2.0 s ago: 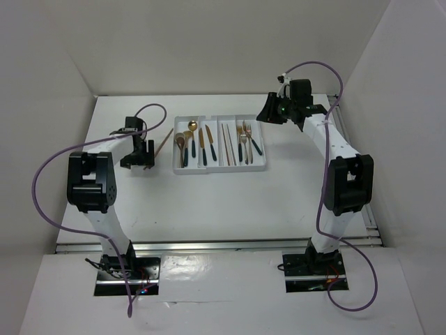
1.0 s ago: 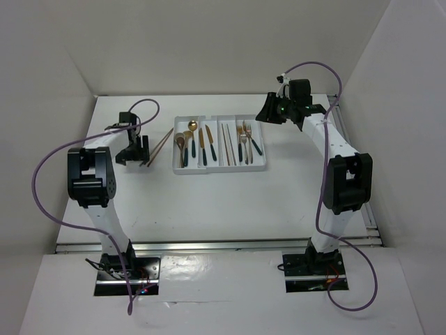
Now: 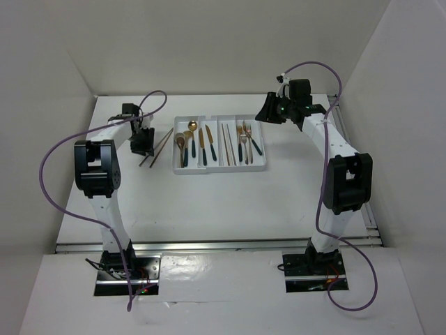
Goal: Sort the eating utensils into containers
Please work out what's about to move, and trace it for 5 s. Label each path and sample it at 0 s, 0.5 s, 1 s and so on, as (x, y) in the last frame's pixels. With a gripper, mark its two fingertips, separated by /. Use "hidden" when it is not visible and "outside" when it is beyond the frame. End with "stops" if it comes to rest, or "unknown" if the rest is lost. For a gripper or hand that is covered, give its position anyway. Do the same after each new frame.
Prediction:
silver metal chopstick: (156, 147) (155, 147) (151, 139) (161, 121) (202, 118) (227, 138) (227, 140) (226, 143) stops
robot's left gripper: (146, 155)/(154, 155) (149, 155)/(149, 155) (147, 157)/(147, 157) (156, 129)/(156, 129) (206, 130)/(206, 130) (226, 147)/(226, 147) (227, 147)/(227, 147) (224, 144)/(228, 141) (171, 113)/(178, 114) (155, 161)/(161, 164) (155, 154)/(160, 156)
robot's right gripper: (256, 118)/(260, 119) (256, 118)/(260, 119) (256, 118)/(260, 119) (256, 117)/(266, 118) (258, 119)/(275, 120) (266, 118)/(285, 120) (269, 119)/(288, 121) (269, 119)/(287, 121) (267, 119)/(285, 121) stops

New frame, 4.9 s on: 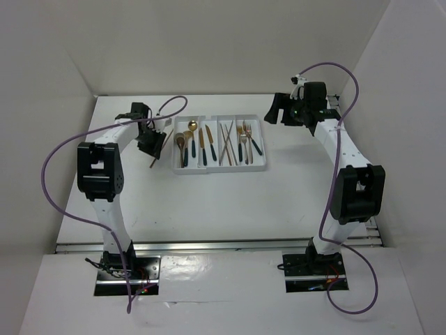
copper chopstick: (162, 148) (162, 148) (162, 148) (159, 147) (150, 140) (162, 119) (216, 118) (225, 135) (227, 141) (229, 145) (229, 145)
robot's left gripper: (154, 156)/(160, 158) (157, 153)/(161, 155) (157, 152)/(161, 154) (159, 152)/(159, 152) (144, 145)/(144, 145) (162, 126)/(162, 126) (219, 128)/(219, 128) (224, 139)/(224, 139) (227, 147)/(227, 147) (224, 138)/(230, 134) (203, 109)/(215, 109)
robot's right gripper: (266, 118)/(282, 120) (265, 119)/(282, 121) (265, 118)/(281, 120) (265, 119)/(281, 120) (265, 119)/(281, 120) (265, 119)/(281, 120) (266, 118)/(282, 119) (267, 118)/(283, 119) (267, 117)/(284, 119) (270, 118)/(287, 119) (278, 130)/(297, 128)

